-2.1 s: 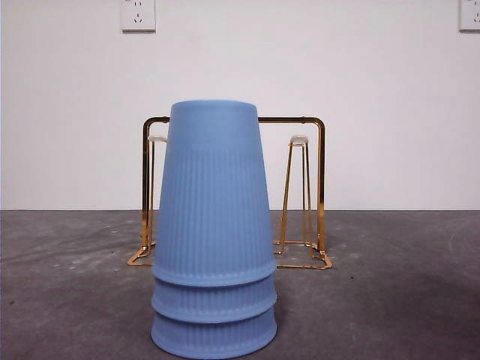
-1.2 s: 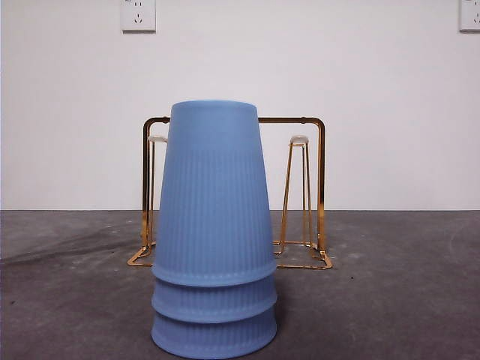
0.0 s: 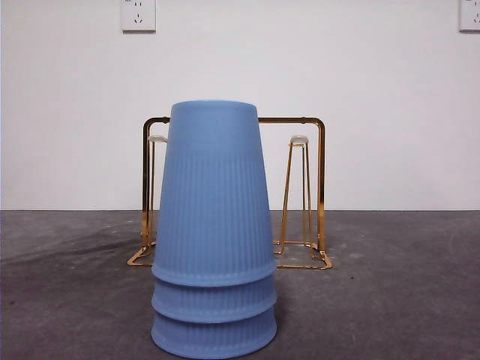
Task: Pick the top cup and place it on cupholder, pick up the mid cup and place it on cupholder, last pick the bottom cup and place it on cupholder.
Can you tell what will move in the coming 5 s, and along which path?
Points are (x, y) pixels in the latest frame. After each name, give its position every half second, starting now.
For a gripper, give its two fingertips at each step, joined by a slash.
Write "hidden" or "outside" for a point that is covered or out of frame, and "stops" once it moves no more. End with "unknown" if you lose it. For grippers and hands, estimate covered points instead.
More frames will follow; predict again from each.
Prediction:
blue ribbed cup: (215, 195) (215, 195) (215, 195) (215, 195) (215, 195) (215, 195) (214, 196) (215, 195) (202, 153) (181, 92) (177, 69)
blue ribbed cup: (215, 231) (215, 231) (215, 231) (215, 231) (215, 231) (215, 231) (214, 231) (214, 231) (202, 224) (185, 214) (182, 215)
blue ribbed cup: (215, 266) (215, 266) (215, 266) (215, 266) (215, 266) (215, 266) (214, 267) (213, 267) (204, 262) (190, 253) (188, 255)
right gripper: outside outside outside (182, 21)/(265, 83) (177, 77)/(263, 120) (177, 106)/(257, 135) (177, 118)/(252, 137) (181, 123)/(252, 135) (172, 82)/(242, 100) (153, 22)/(227, 52) (152, 2)/(225, 34)

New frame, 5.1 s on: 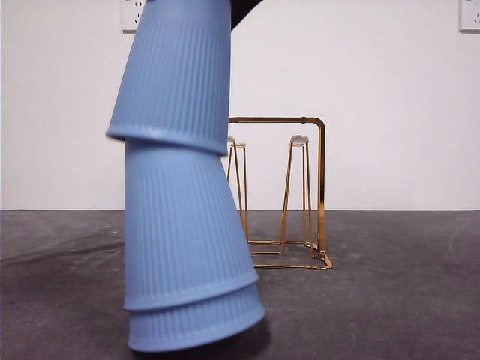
blue ribbed cup: (177, 67) (193, 16) (258, 7) (316, 54) (317, 105) (302, 142) (295, 183) stops
blue ribbed cup: (182, 215) (202, 238) stops
blue ribbed cup: (188, 255) (201, 277) stops
left gripper: outside outside outside outside outside outside outside outside (142, 54)/(191, 9) (168, 143)/(228, 112) (172, 154)/(224, 138)
right gripper: (152, 0)/(225, 32) (175, 0)/(239, 0) (239, 0)/(294, 0) (293, 20)/(347, 20) (295, 64)/(345, 63) (279, 100)/(332, 100) (268, 138)/(331, 142) outside outside outside outside

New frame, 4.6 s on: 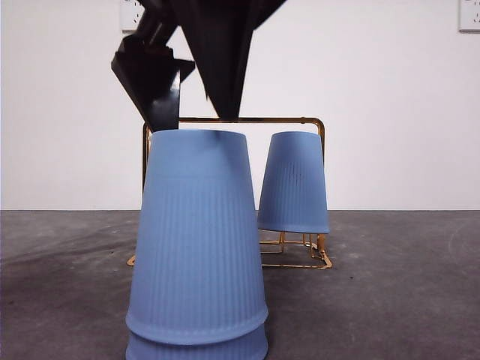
blue ribbed cup: (199, 239) (199, 239) (199, 239) (192, 232) (202, 169) (208, 131) (210, 126) (211, 113) (196, 56) (139, 16) (155, 62)
blue ribbed cup: (198, 279) (198, 279) (198, 279) (191, 270) (204, 206) (211, 168) (212, 164) (212, 219) (211, 272) stops
left gripper: (169, 148)/(229, 120) (173, 155)/(223, 141) (176, 161)/(218, 161) (173, 158)/(212, 158) (175, 103)/(218, 99) (176, 69)/(223, 61) (178, 62)/(225, 55) (177, 49)/(223, 41) (158, 8)/(204, 6) (109, 0)/(150, 0) (122, 17)/(166, 21)

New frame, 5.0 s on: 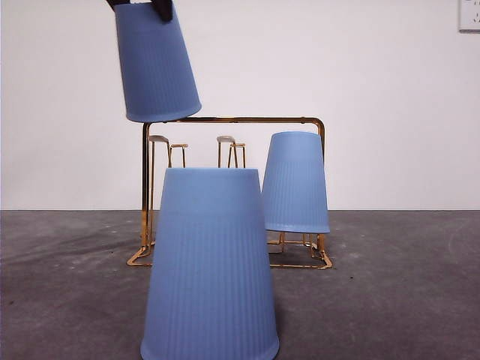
blue ribbed cup: (156, 64) (161, 109) (165, 142) (165, 170) (161, 183) stops
blue ribbed cup: (211, 272) (211, 272) (211, 272) (211, 272) (211, 272) (211, 272) (211, 272) (211, 272) (212, 271) (214, 215) (215, 57)
left gripper: (122, 17)/(167, 22) (133, 66)/(175, 71) (142, 102)/(182, 109) (144, 125)/(187, 132) (127, 89)/(179, 87) (109, 37)/(165, 25) outside outside outside outside outside
right gripper: outside outside outside outside outside outside outside (207, 57)/(304, 95) (152, 165)/(268, 190) (166, 161)/(257, 161) (182, 14)/(252, 25)

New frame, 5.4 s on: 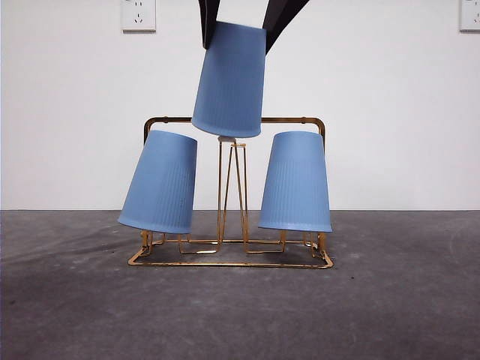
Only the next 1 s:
blue ribbed cup: (231, 81) (229, 157) (227, 182)
right gripper: (206, 49)/(263, 56) (201, 129)/(255, 126) (193, 145)/(260, 147)

